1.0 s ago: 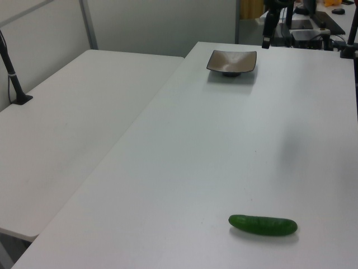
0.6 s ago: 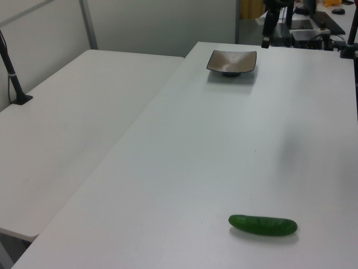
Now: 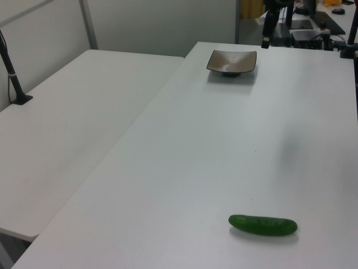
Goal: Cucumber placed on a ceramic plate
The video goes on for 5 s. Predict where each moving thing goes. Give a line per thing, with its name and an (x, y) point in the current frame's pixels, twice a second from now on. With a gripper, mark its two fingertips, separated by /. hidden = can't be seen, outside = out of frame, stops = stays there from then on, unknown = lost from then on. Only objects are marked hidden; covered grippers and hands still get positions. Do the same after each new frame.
green cucumber: (263, 225) (263, 225) (263, 225) (263, 225) (263, 225) (263, 225) (263, 225) (263, 221) (258, 199) (264, 120) (272, 67)
gripper: (269, 40)/(265, 49) (268, 49)/(265, 58) (269, 76)/(265, 88) (270, 130)/(267, 148) (270, 184)/(269, 206) (264, 208)/(259, 234) (264, 212)/(260, 236) (262, 219)/(260, 232) (256, 202)/(253, 214) (258, 125)/(254, 133) (272, 68)/(270, 73)

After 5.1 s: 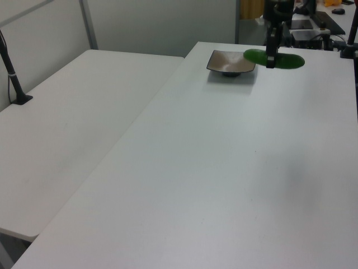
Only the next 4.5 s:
green cucumber: (274, 59) (275, 47) (257, 38) (242, 42) (235, 50) (232, 57) (229, 65) stops
gripper: (272, 64)/(270, 69) (273, 51)/(272, 55) (255, 40)/(254, 46) (239, 43)/(238, 50) (235, 50)/(232, 57) (233, 54)/(230, 62) (236, 37)/(231, 51) (260, 9)/(255, 20) outside/(294, 2) (301, 18)/(294, 26)

